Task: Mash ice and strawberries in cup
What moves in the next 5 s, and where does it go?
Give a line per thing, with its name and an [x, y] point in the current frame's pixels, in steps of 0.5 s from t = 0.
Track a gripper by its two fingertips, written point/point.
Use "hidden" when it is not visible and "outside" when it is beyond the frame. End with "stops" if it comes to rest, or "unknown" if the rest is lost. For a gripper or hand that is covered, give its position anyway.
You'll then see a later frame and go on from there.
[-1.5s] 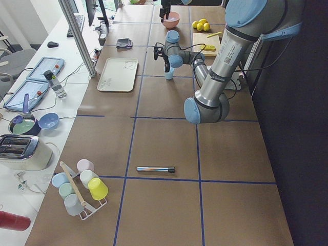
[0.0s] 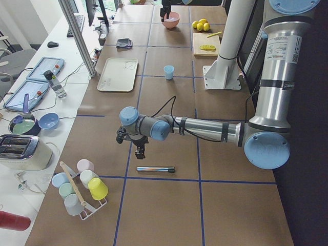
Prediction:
steel muddler with black tip: [156, 170] [156, 170] [156, 170] [156, 170] [156, 170] [156, 170] [154, 164] [151, 151] [154, 111] [157, 70] [160, 54]
robot's left gripper: [144, 158]/[147, 144] [145, 176]/[147, 162] [145, 178]/[147, 164] [145, 177]/[148, 163] [147, 177]/[149, 163] [148, 177]/[150, 166] [148, 174]/[149, 168] [144, 153]/[144, 149] [143, 108]/[145, 104] [152, 68]/[154, 66] [156, 49]/[159, 47]

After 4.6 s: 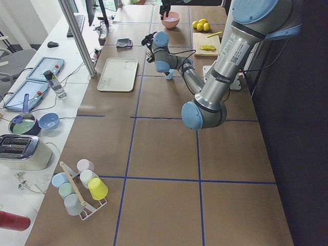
steel muddler with black tip: [158, 60] [161, 53] [163, 48] [163, 50] [164, 54] [165, 58] [166, 60] [167, 52] [161, 62] [155, 72] [149, 82]
robot's left gripper: [152, 61]/[155, 59] [157, 47]/[160, 45] [159, 42]/[162, 40] [159, 45]/[162, 43] [161, 49]/[164, 47] [161, 52]/[164, 51] [162, 56]/[165, 54] [163, 47]/[166, 45] [158, 41]/[161, 40] [152, 54]/[154, 53] [142, 78]/[145, 77]

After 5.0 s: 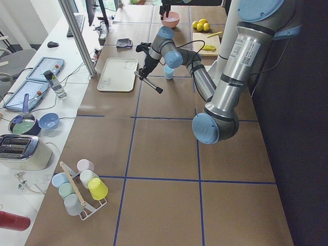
steel muddler with black tip: [149, 83] [147, 112] [146, 139] [144, 159] [144, 168] [145, 169] stops
robot's left gripper: [141, 80]/[144, 79] [137, 111]/[139, 108] [138, 147]/[139, 143] [136, 165]/[137, 161] [137, 171]/[138, 167] [138, 173]/[138, 168] [137, 175]/[139, 165] [130, 176]/[133, 162] [126, 182]/[130, 165] [126, 179]/[130, 161] [135, 158]/[139, 141]
robot's right gripper: [162, 20]/[167, 18] [163, 20]/[167, 18] [163, 20]/[167, 18] [162, 20]/[167, 18] [162, 20]/[167, 18] [162, 20]/[167, 18] [162, 21]/[167, 18] [162, 18]/[167, 15] [162, 7]/[165, 3] outside outside

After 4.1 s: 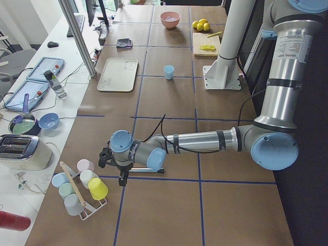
robot's left gripper: [125, 182]/[130, 165] [126, 176]/[131, 159] [136, 159]/[140, 141] [142, 166]/[147, 148] [153, 175]/[156, 156] [153, 176]/[156, 157] [153, 177]/[156, 158] [155, 177]/[158, 158] [155, 179]/[158, 160] [154, 184]/[158, 165] [154, 184]/[158, 165]
robot's right gripper: [162, 6]/[165, 2] outside outside outside [168, 1]/outside [169, 1]/outside [169, 3]/outside stops

